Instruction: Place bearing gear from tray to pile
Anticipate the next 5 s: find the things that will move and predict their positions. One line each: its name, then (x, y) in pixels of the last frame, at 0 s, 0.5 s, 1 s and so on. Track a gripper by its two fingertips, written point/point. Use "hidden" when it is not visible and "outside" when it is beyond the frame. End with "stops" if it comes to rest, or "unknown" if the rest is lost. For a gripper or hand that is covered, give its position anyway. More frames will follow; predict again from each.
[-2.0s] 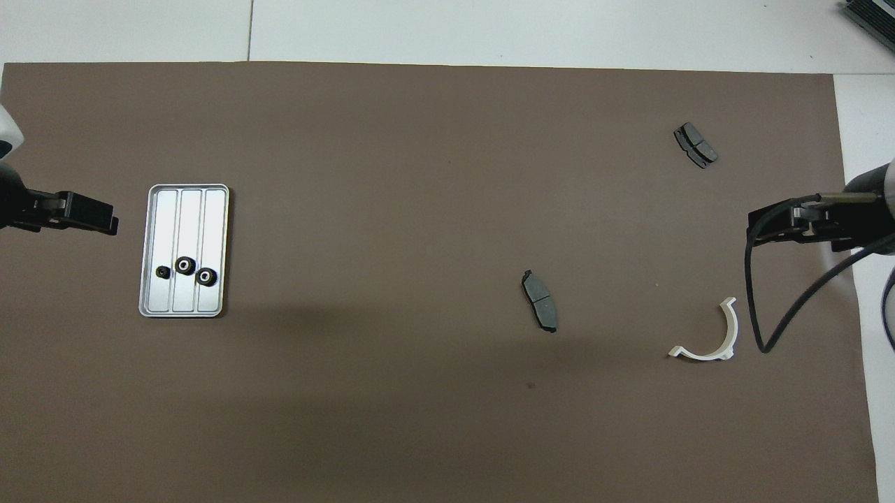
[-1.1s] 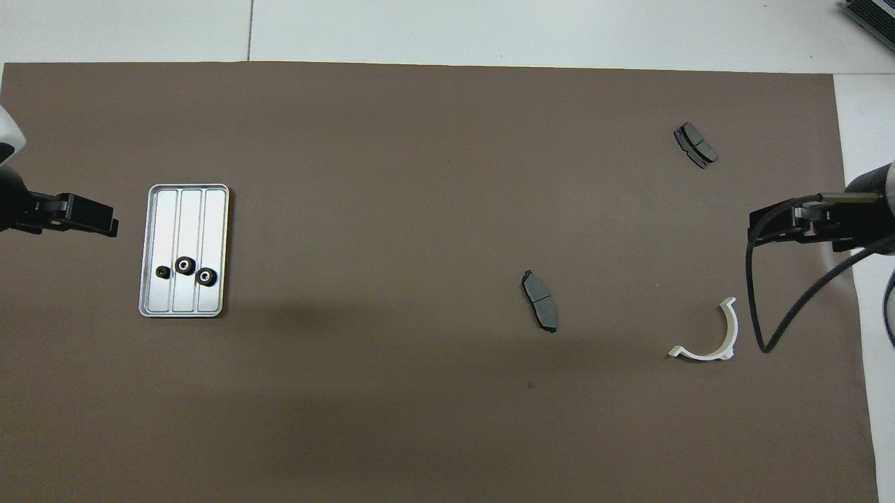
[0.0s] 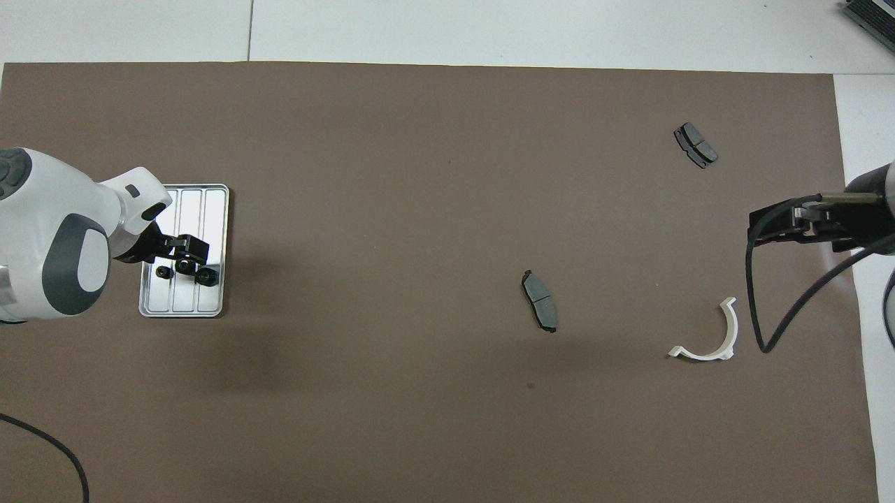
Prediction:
black bearing gear: (185, 265) (185, 265) (185, 265) (185, 265) (184, 265) (181, 261) (194, 237) hidden hidden hidden (435, 286)
robot's left gripper: (200, 256)/(152, 256) (193, 255)/(155, 256) (194, 256)/(160, 256) (195, 259)/(167, 259) (194, 264)/(173, 264) (191, 263)/(173, 263) (196, 235)/(176, 235) (296, 238)/(277, 241) (409, 258)/(391, 264) (446, 281)/(422, 286) (395, 230)/(347, 248)
robot's right gripper: (833, 241)/(753, 237) (833, 241)/(753, 237) (833, 241)/(753, 237) (833, 241)/(753, 237) (833, 241)/(753, 237) (833, 241)/(753, 237) (832, 241)/(752, 237) (831, 242)/(751, 238) (825, 237)/(747, 233) (779, 229)/(706, 227) (677, 226)/(611, 222)

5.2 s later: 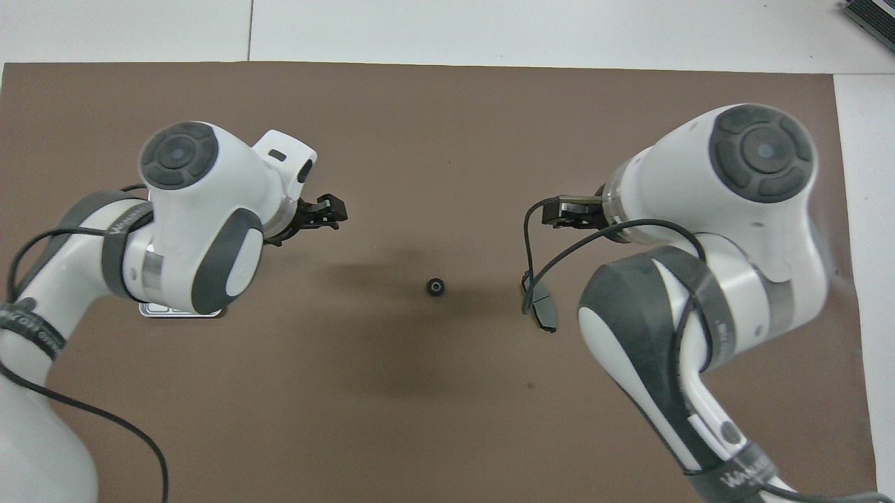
black bearing gear: (435, 286) (435, 286) (435, 286) hidden hidden hidden hidden (568, 239) (632, 236) (691, 242) (691, 246)
black bearing gear: hidden (207, 277) (207, 277) (207, 277) (207, 277) (207, 276) (208, 275) (206, 272) (206, 272) (204, 273) (218, 243)
robot's left gripper: (334, 221)/(283, 237) (232, 244)/(179, 249) (227, 258)/(179, 275) (223, 251)/(185, 282) (216, 242)/(188, 277) (217, 249)/(195, 279) (214, 255)/(197, 278) (215, 257)/(192, 288) (215, 259)/(194, 286) (213, 265)/(202, 280) (205, 220)/(192, 236)
robot's right gripper: (624, 227)/(562, 221) (518, 234)/(462, 227) (462, 257)/(413, 252) (458, 276)/(410, 273) (458, 280)/(417, 277) (447, 277)/(431, 276) (470, 258)/(455, 256) (581, 229)/(565, 227) (646, 227)/(630, 225) (701, 230)/(685, 228) (707, 235)/(684, 232)

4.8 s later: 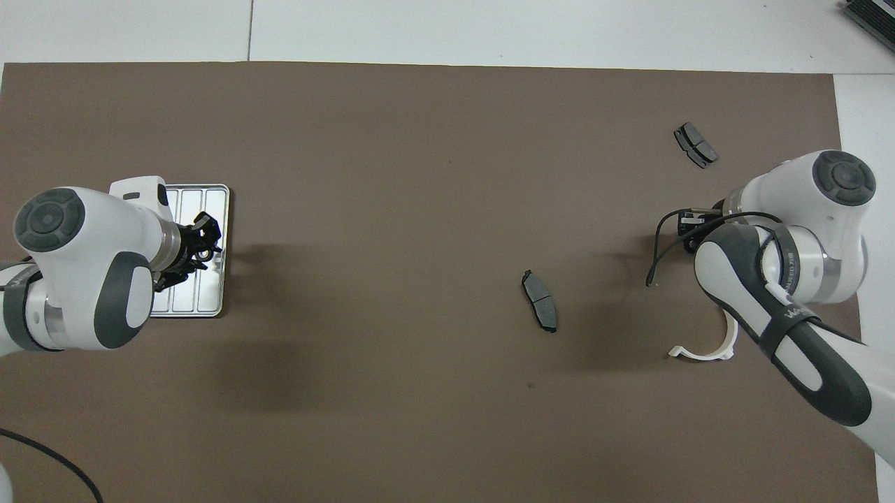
black bearing gear: (204, 256) (240, 224) hidden hidden (450, 271) (450, 271) hidden hidden hidden hidden hidden
robot's left gripper: (213, 245)/(201, 261) (246, 207)/(231, 222) (385, 249)/(367, 258) (455, 265)/(426, 275) (386, 229)/(346, 246) (237, 229)/(192, 237) (176, 255)/(140, 259) (176, 275)/(145, 278) (168, 283)/(137, 288) (167, 284)/(141, 289) (167, 286)/(152, 290)
robot's right gripper: (702, 236)/(686, 234) (721, 226)/(676, 221) (713, 211)/(660, 208) (667, 211)/(612, 206) (609, 216)/(554, 205) (530, 232)/(478, 221) (479, 242)/(430, 233) (471, 260)/(424, 251) (470, 271)/(431, 263) (461, 268)/(439, 263) (479, 246)/(462, 241)

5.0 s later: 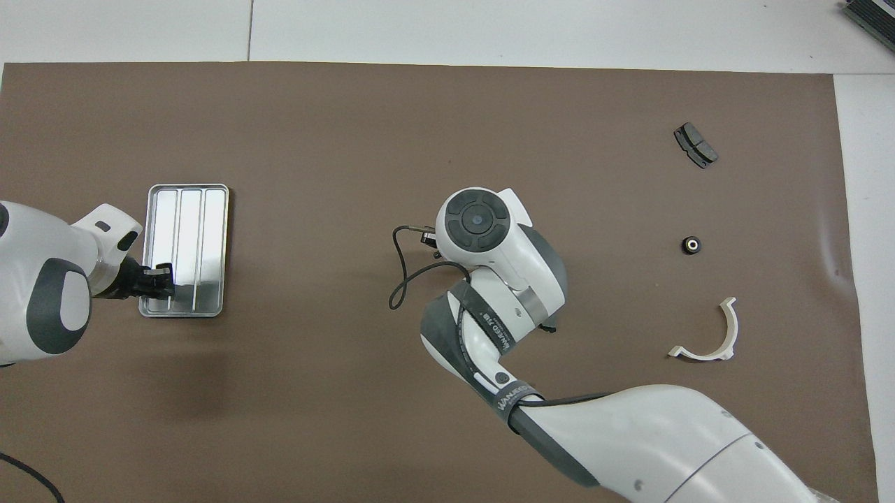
black bearing gear: hidden (589, 258) (617, 281) (625, 293) (628, 299) (628, 299) hidden hidden (628, 299) stops
small black bearing gear: (155, 285) (154, 283) (154, 270) hidden hidden hidden (436, 284) (436, 284) (436, 284) hidden hidden
robot's left gripper: (168, 286)/(151, 290) (167, 284)/(157, 287) (177, 257)/(166, 259) (276, 252)/(265, 256) (408, 267)/(398, 273) (448, 276)/(433, 284) (414, 257)/(387, 273) (246, 234)/(217, 243) (115, 223)/(59, 232) (102, 195)/(30, 201) (139, 199)/(68, 200)
robot's right gripper: (474, 250)/(457, 245) (572, 244)/(553, 239) (633, 282)/(614, 280) (643, 293)/(624, 291) (660, 280)/(614, 275) (670, 248)/(617, 243) (647, 230)/(593, 224) (551, 223)/(499, 215) (484, 248)/(435, 240) (461, 266)/(422, 259) (458, 275)/(427, 269)

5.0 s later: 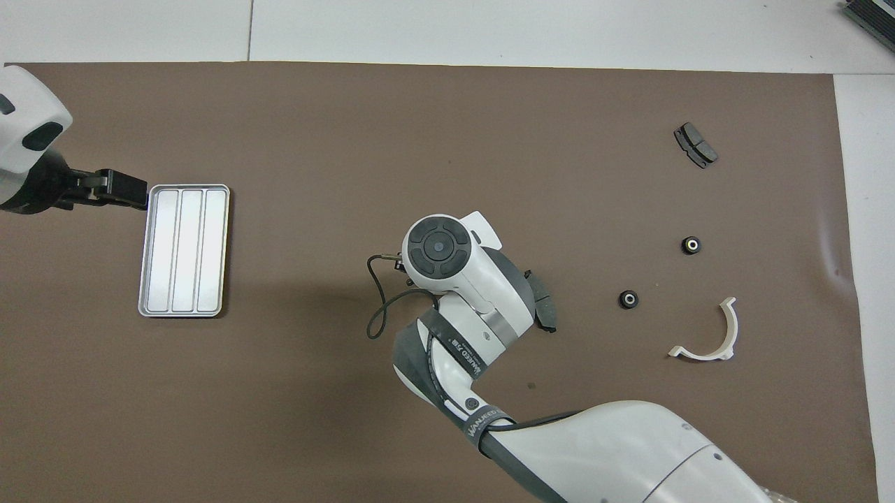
robot's left gripper: (139, 200)/(68, 200) (111, 199)/(38, 203) (143, 207)/(70, 205) (155, 210)/(82, 206) (134, 208)/(60, 207) (111, 207)/(36, 209) stops
robot's right gripper: (458, 275)/(427, 270) (448, 278)/(426, 274) (443, 282)/(427, 279) (452, 267)/(440, 264) (561, 223)/(549, 220) (624, 210)/(612, 207) (655, 194)/(615, 184) (701, 191)/(644, 188) (768, 209)/(696, 206) (832, 228)/(751, 226) (834, 240)/(753, 238)

